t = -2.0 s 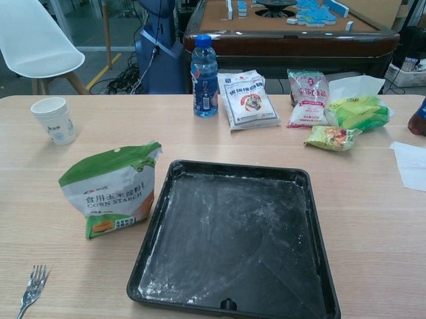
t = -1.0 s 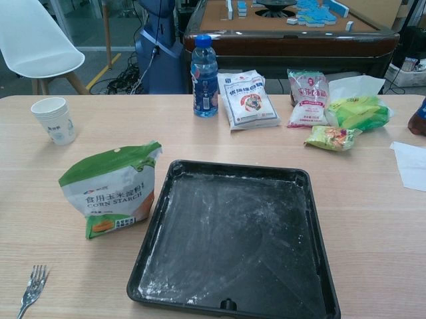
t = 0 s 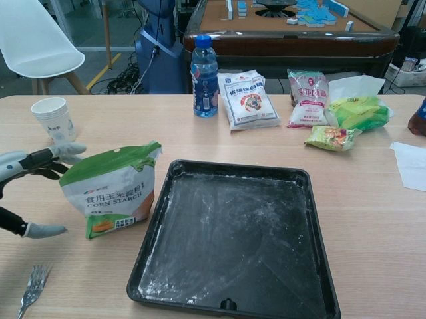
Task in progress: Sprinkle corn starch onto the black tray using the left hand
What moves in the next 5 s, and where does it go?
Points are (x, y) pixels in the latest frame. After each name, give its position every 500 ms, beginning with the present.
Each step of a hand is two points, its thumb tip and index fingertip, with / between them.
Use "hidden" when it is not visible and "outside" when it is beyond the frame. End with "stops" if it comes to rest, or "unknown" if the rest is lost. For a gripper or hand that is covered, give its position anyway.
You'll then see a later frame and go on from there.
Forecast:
green and white corn starch bag: (113, 188) (114, 187) (118, 182) (120, 174) (120, 164) (124, 143) (146, 139) (161, 170) (165, 206) (163, 225) (158, 218)
left robot hand: (66, 229)/(85, 147) (107, 220)/(116, 148) (128, 216)/(133, 162) (133, 203)/(135, 164) (133, 187)/(134, 158) (136, 168)/(138, 139) (149, 165)/(154, 135) (158, 183)/(172, 158) (158, 207)/(172, 192) (153, 219)/(165, 209) (148, 211)/(160, 202)

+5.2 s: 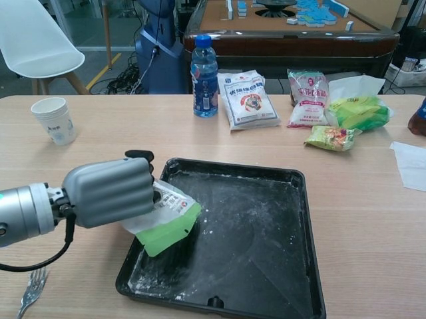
green and white corn starch bag: (156, 213) (155, 215) (154, 210) (152, 178) (140, 156) (136, 154) (132, 168) (125, 178) (120, 185) (119, 190) (120, 190)
left robot hand: (146, 207)/(158, 197) (145, 209)/(156, 200) (143, 209)/(154, 198) (144, 184)/(160, 165) (135, 168)/(147, 143) (131, 167)/(138, 143) (128, 181)/(134, 156) (122, 194)/(128, 166) (114, 206)/(138, 157) (108, 214)/(145, 145) (107, 207)/(144, 131)

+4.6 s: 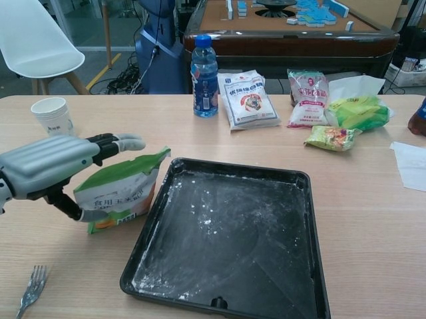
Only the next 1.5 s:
green and white corn starch bag: (120, 190) (120, 190) (119, 188) (131, 216)
left robot hand: (108, 215)/(145, 144) (106, 205)/(144, 128) (83, 180)/(121, 95) (27, 148)/(46, 63)

